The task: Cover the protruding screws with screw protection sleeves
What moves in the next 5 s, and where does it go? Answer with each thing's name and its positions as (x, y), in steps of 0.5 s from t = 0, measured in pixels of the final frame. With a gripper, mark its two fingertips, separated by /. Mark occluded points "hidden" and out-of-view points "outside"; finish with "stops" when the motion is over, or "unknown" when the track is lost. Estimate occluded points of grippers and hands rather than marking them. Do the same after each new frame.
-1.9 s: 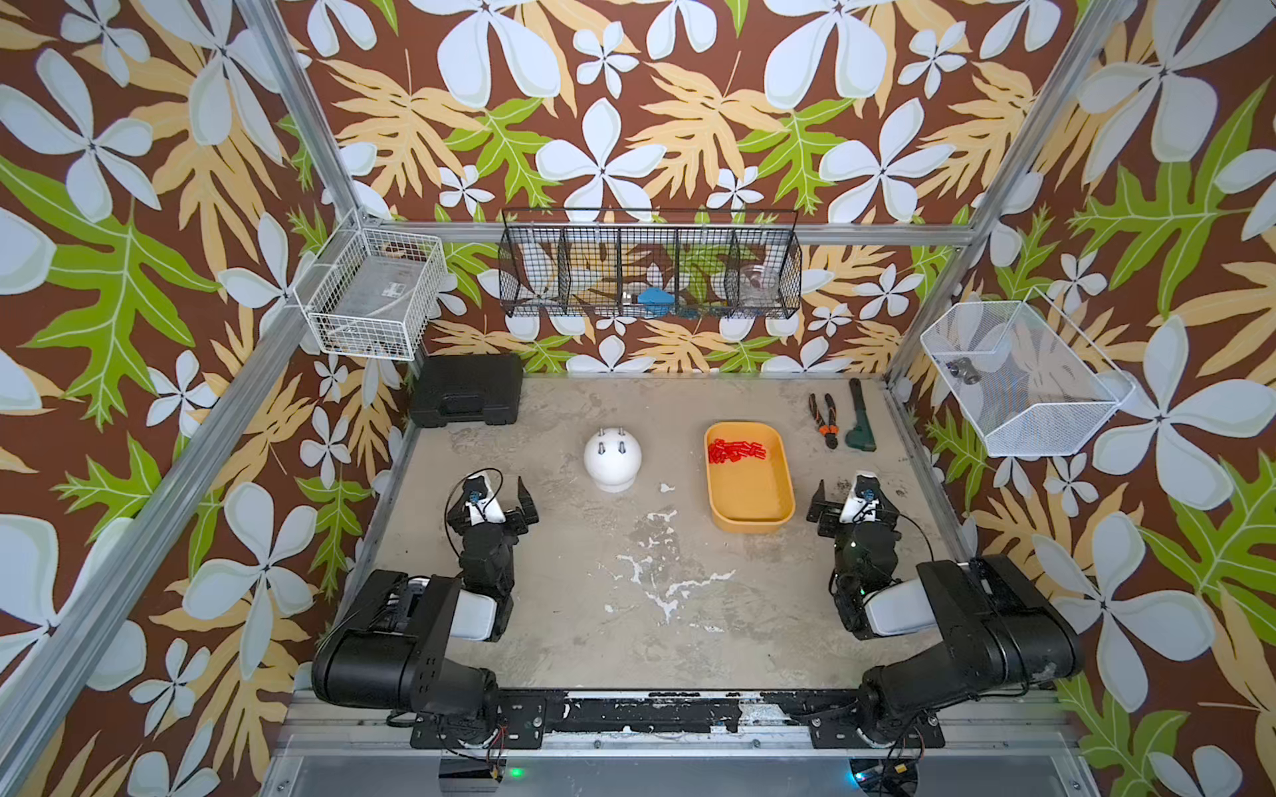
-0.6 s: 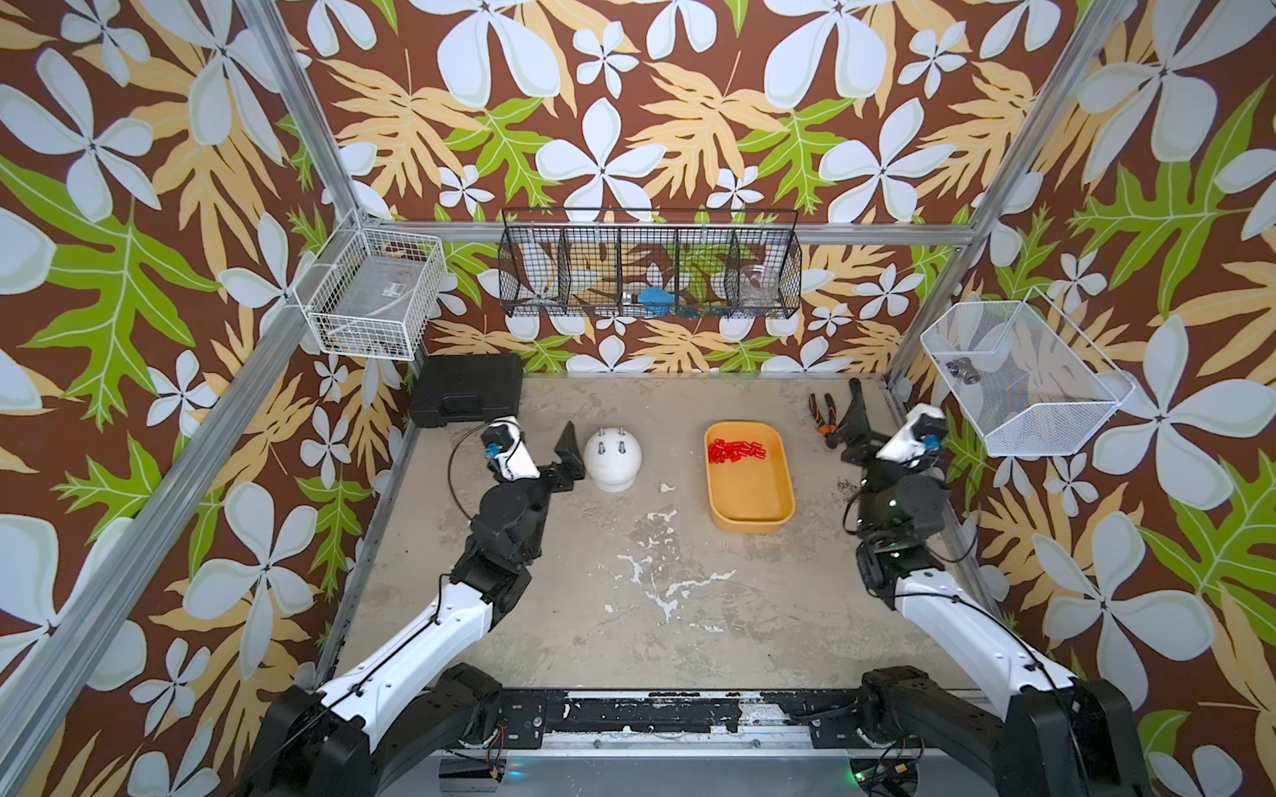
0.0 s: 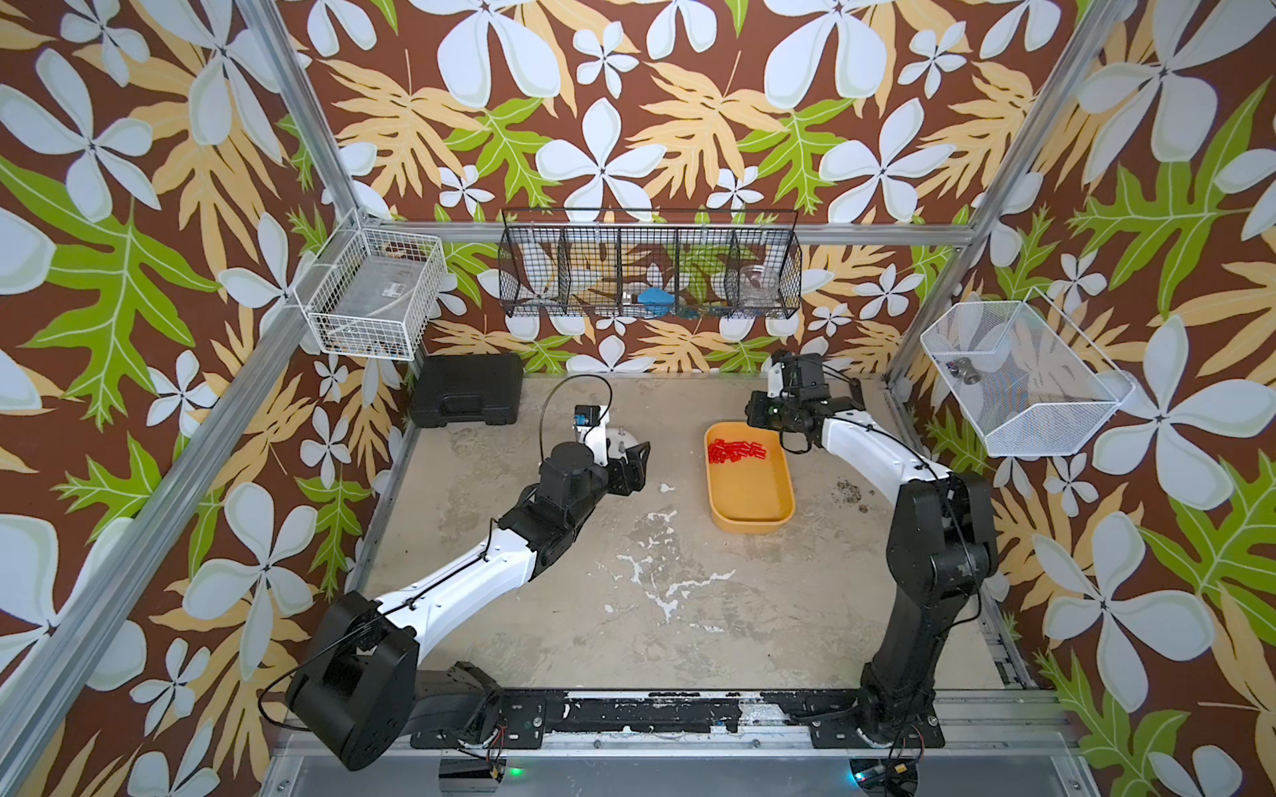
robot's left gripper: (611, 441)/(649, 445) (599, 444)/(640, 446) (591, 447)/(633, 450) (591, 448)/(633, 451) (592, 450)/(634, 453) (593, 450)/(635, 454) (594, 450)/(636, 454) (594, 452)/(636, 456) (594, 452)/(636, 457) (594, 454)/(636, 458) (585, 464)/(628, 467)
robot's right gripper: (747, 408)/(754, 410) (739, 440)/(746, 442) (730, 451)/(738, 453) (731, 451)/(734, 451) (737, 443)/(739, 443) (740, 467)/(750, 469) (739, 467)/(751, 470) (737, 463)/(747, 465) (737, 469)/(746, 471) (739, 467)/(740, 467) (738, 451)/(739, 452)

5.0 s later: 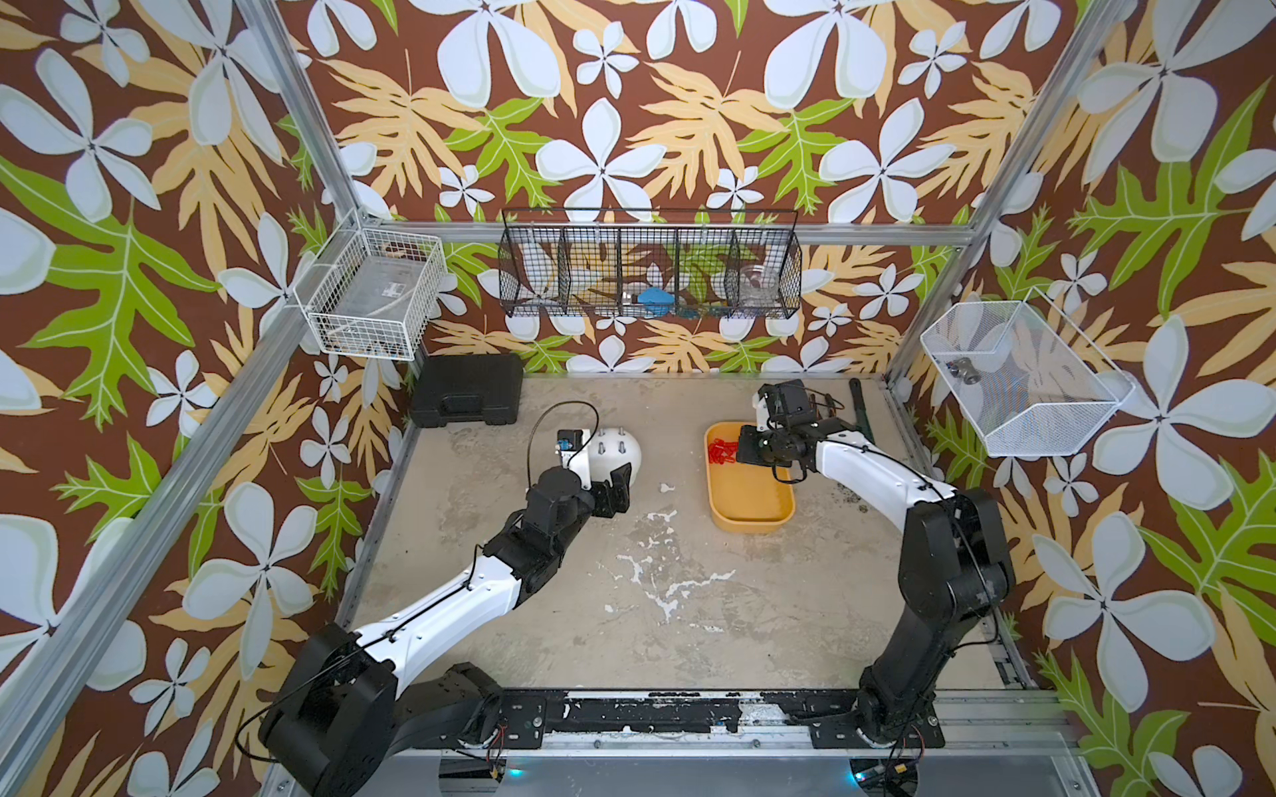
red screw protection sleeve: hidden (666, 564) hidden (650, 562) hidden hidden hidden hidden hidden (648, 538) hidden
robot's left gripper: (586, 462)/(630, 466) (556, 502)/(596, 499) (541, 528)/(582, 531) stops
robot's right gripper: (741, 450)/(741, 450) (671, 533)/(671, 533) (652, 566)/(653, 566) (644, 548)/(656, 542) (652, 564)/(666, 555) (648, 565)/(663, 557) (644, 558)/(659, 549) (657, 560)/(672, 551) (656, 546)/(670, 538) (662, 520)/(663, 519) (639, 534)/(648, 535)

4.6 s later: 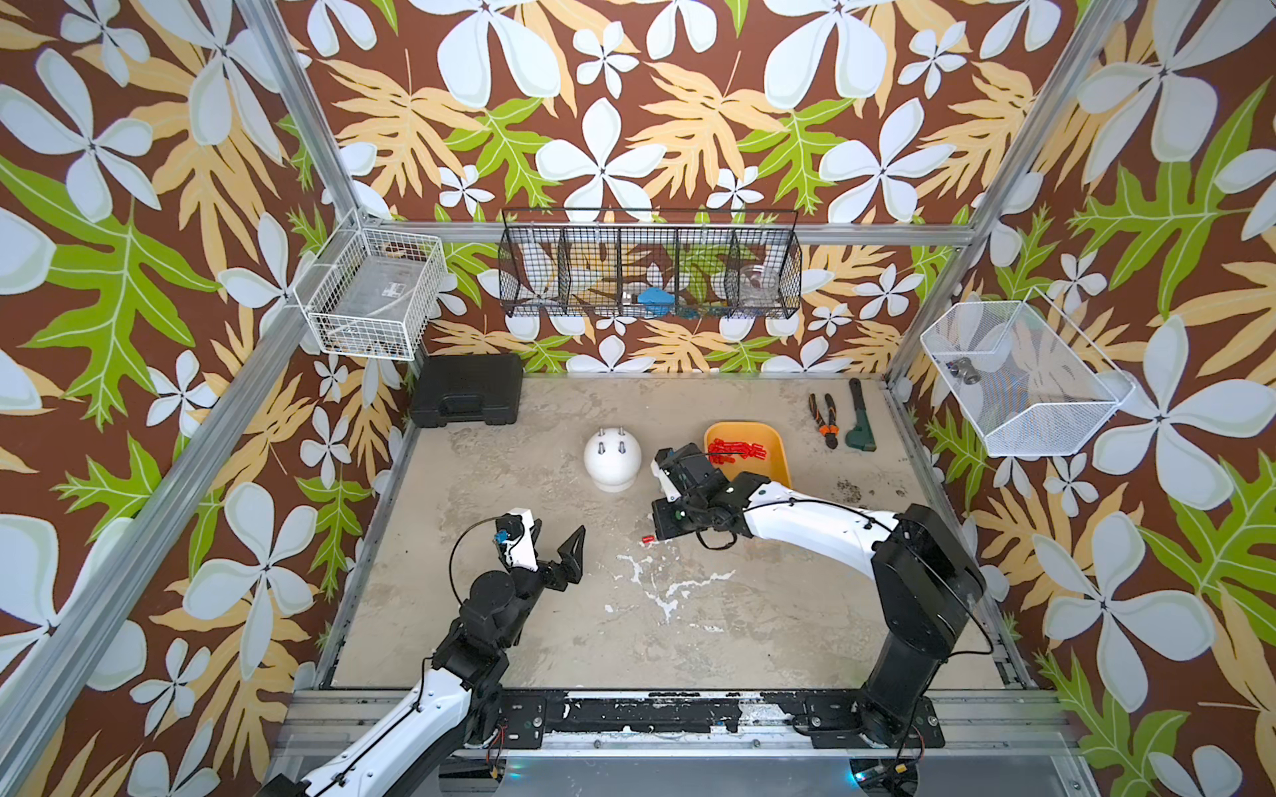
robot's right gripper: (658, 521)/(659, 521) (638, 534)/(648, 536) (638, 533)/(654, 537) (637, 536)/(652, 540) (635, 534)/(648, 537) (637, 528)/(650, 529) (635, 528)/(645, 528) (635, 531)/(639, 530) (637, 535)/(638, 535) (625, 523)/(657, 517) (649, 538)/(664, 535)

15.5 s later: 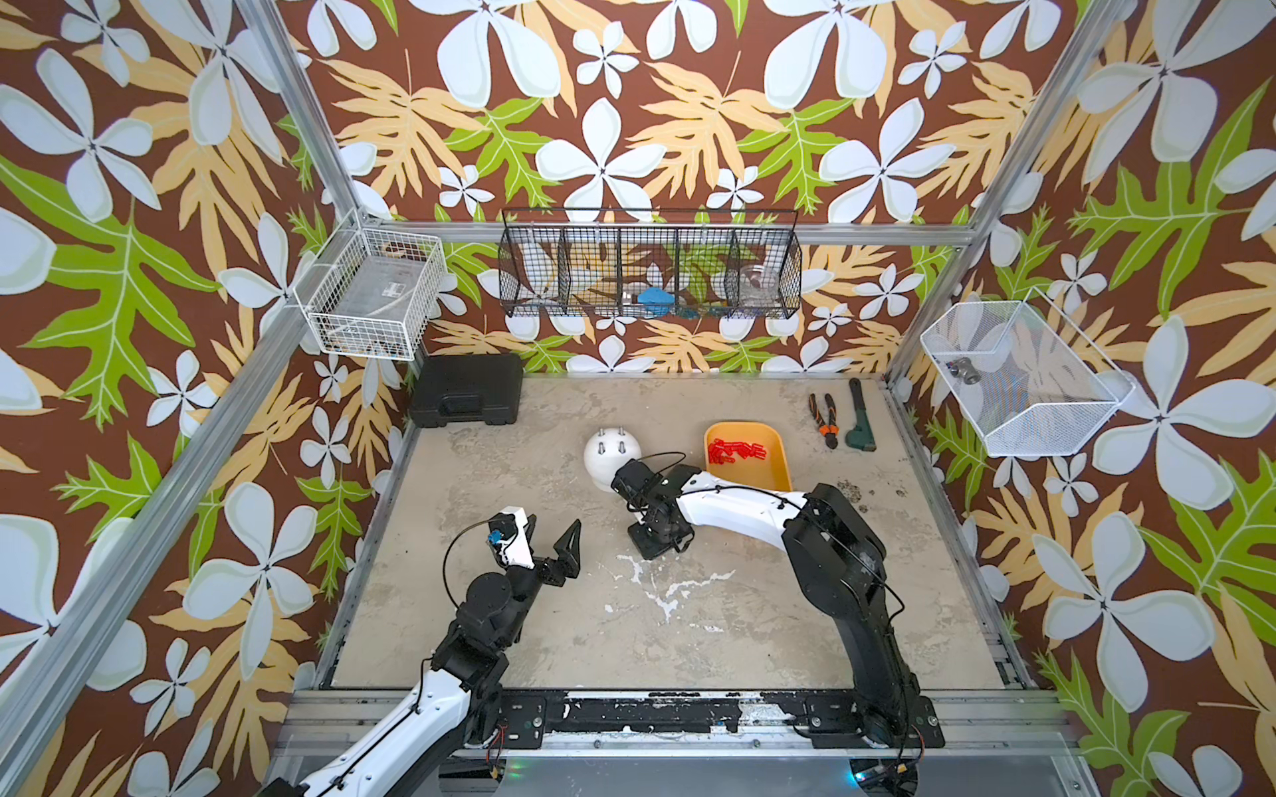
red screw protection sleeve: hidden hidden hidden hidden hidden (638, 480) (648, 432) (638, 430) (632, 434) (626, 437) (620, 438)
robot's right gripper: (651, 549)/(657, 546) (650, 549)/(657, 545) (651, 548)/(655, 545) (648, 538)/(649, 537) (638, 509)/(639, 509) (636, 473)/(638, 473) (645, 424)/(646, 424) (637, 425)/(638, 425) (630, 431)/(631, 431) (625, 433)/(625, 432) (617, 433)/(618, 433)

